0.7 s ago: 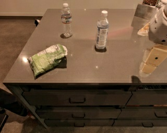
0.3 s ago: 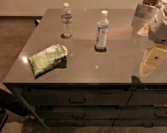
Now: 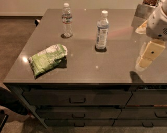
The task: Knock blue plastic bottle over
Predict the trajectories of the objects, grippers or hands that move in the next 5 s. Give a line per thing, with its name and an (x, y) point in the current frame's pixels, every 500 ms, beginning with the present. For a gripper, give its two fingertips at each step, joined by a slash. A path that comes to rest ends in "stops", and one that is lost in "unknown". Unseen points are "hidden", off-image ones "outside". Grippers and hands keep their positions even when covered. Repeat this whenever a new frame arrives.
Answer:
blue-labeled plastic bottle: (102, 31) (102, 31) (102, 31) (102, 31) (102, 31) (102, 31) (102, 31) (102, 31) (103, 31) (106, 27) (113, 25)
robot gripper: (139, 69)/(136, 31) (129, 57)/(132, 26) (119, 50)/(129, 26) (111, 45)/(127, 27) (107, 39)/(127, 24) (100, 35)/(120, 22) (95, 33)/(115, 21) (92, 31)/(109, 20) (93, 28)/(104, 20) (97, 24)/(104, 19) (103, 23)/(109, 18)

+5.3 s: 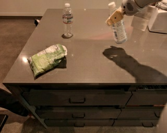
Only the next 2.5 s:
blue-labeled plastic bottle: (118, 25) (120, 32) (118, 37) (116, 41) (112, 44) (109, 47)
robot gripper: (107, 24)/(112, 18) (109, 32)/(114, 25) (108, 39)/(112, 30) (106, 44)/(109, 34) (106, 49)/(108, 33) (106, 54)/(107, 32)

